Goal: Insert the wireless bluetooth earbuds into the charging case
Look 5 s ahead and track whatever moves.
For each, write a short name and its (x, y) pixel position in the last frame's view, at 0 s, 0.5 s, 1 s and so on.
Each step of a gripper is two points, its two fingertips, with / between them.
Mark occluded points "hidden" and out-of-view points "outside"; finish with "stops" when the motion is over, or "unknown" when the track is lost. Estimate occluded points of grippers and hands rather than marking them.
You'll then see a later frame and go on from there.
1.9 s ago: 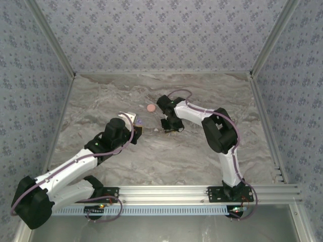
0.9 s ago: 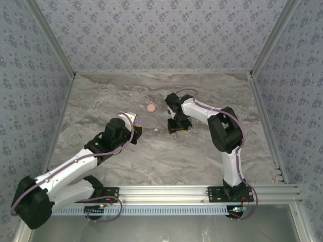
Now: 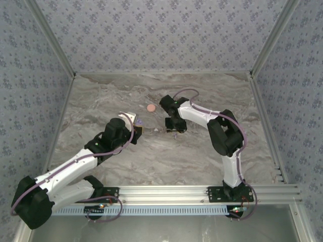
purple charging case: (138, 123) (138, 123) (138, 123) (138, 123) (141, 124) (148, 126) (154, 128) (159, 130) (161, 127) stops
purple earbud: (176, 136) (176, 136) (176, 136) (176, 136) (175, 135) (174, 133) (174, 130) (170, 124) (166, 122) stops
robot's left gripper: (138, 126)/(141, 127) (138, 126)/(141, 127) (138, 126)/(141, 127) (138, 127)/(141, 128) (139, 126)/(141, 127) (146, 129)/(149, 130) (155, 131)/(157, 132) (159, 133)/(161, 134) (162, 130)/(164, 131) (162, 131)/(164, 132) (163, 128)/(165, 129)
robot's right gripper: (171, 131)/(178, 131) (172, 132)/(177, 132) (172, 133)/(177, 133) (173, 133)/(177, 133) (174, 133)/(177, 133) (174, 132)/(177, 133) (172, 126)/(175, 126) (169, 119)/(171, 120) (163, 117)/(166, 117) stops

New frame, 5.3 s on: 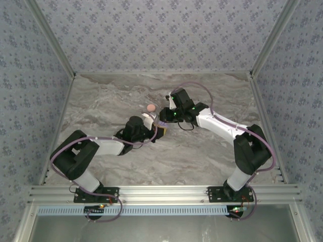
robot's left gripper: (163, 128)/(165, 129) (163, 127)/(165, 128) (163, 126)/(165, 127) (162, 125)/(164, 126) (162, 125)/(164, 126) (162, 123)/(164, 124) (163, 122)/(165, 123) (167, 126)/(168, 128) (168, 127)/(169, 129) (167, 126)/(168, 128) (163, 121)/(165, 122)
robot's right gripper: (160, 117)/(163, 117) (160, 117)/(163, 117) (160, 117)/(162, 117) (159, 117)/(162, 117) (158, 117)/(162, 117) (157, 117)/(163, 116) (169, 108)/(175, 108) (171, 113)/(173, 113) (168, 116)/(169, 116) (167, 118)/(168, 118) (174, 117)/(177, 117)

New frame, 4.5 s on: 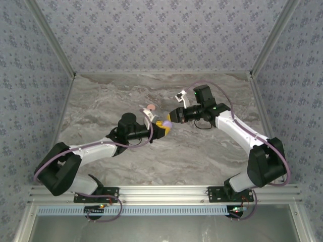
purple charging case: (167, 125) hidden hidden hidden (159, 124) stops
robot's left gripper: (167, 126)/(168, 128) (162, 121)/(164, 122) (158, 122)/(161, 121) (159, 126)/(162, 126) (149, 125)/(159, 124) (124, 113)/(136, 113) (98, 116)/(113, 115) (94, 119)/(109, 118) (96, 116)/(110, 116) (98, 118)/(111, 118) (93, 115)/(110, 114)
robot's right gripper: (167, 118)/(168, 118) (175, 117)/(179, 116) (182, 118)/(186, 117) (182, 118)/(187, 118) (185, 118)/(192, 118) (204, 117)/(213, 117) (220, 120)/(229, 122) (220, 122)/(230, 122) (222, 116)/(232, 117) (215, 118)/(227, 118) (214, 117)/(231, 117)

